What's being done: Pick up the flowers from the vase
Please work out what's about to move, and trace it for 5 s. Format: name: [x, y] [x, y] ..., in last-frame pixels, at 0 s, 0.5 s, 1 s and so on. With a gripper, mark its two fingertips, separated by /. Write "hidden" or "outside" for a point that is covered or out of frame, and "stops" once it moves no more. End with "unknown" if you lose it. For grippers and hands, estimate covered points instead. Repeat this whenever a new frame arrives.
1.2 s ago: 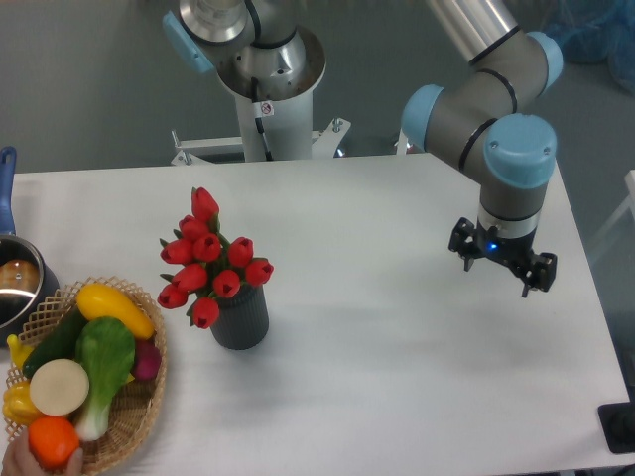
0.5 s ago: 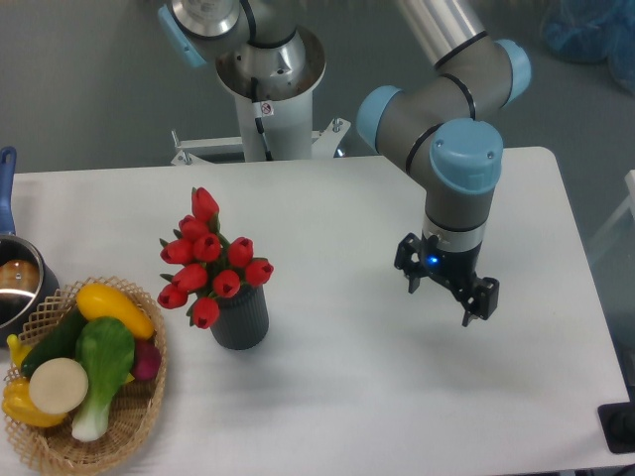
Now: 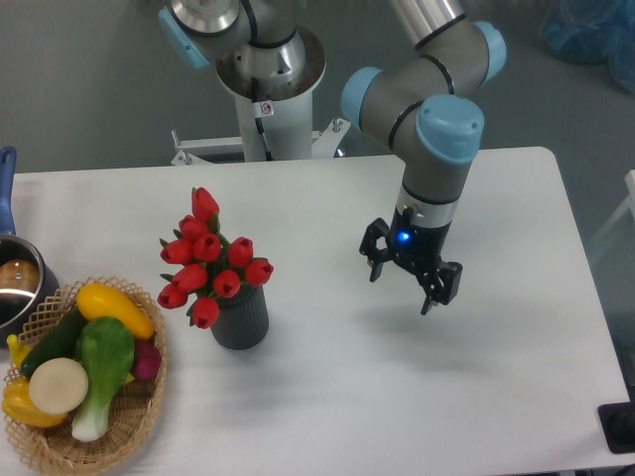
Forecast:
red tulip bouquet: [211, 263] [211, 263] [211, 263] [211, 263] [211, 263] [210, 263] [205, 268] [203, 272] [205, 269] [212, 259] [224, 246]
gripper: [423, 306]/[376, 276] [382, 297]/[333, 264] [358, 292]/[309, 257] [336, 301]/[287, 261] [311, 300]/[266, 259] [272, 290]/[230, 245] [237, 290]/[206, 251] [220, 283]/[214, 275] [219, 280]/[214, 273] [222, 272]/[217, 265] [230, 258]/[223, 249]

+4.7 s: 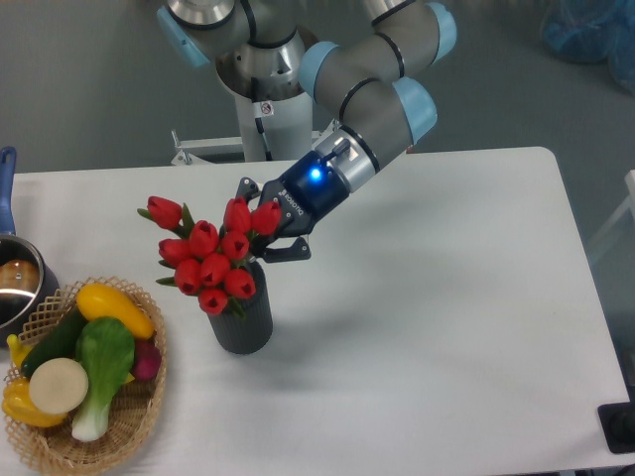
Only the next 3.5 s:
red tulip bouquet: [214, 255] [229, 241] [253, 223] [291, 206] [388, 192] [468, 208] [492, 243] [480, 261]
gripper: [224, 267]/[218, 260] [234, 256]/[226, 247] [251, 242]/[242, 232] [284, 225]/[275, 215] [371, 208]/[361, 200] [472, 223]/[460, 218] [509, 242]/[498, 240] [492, 257]/[484, 255]

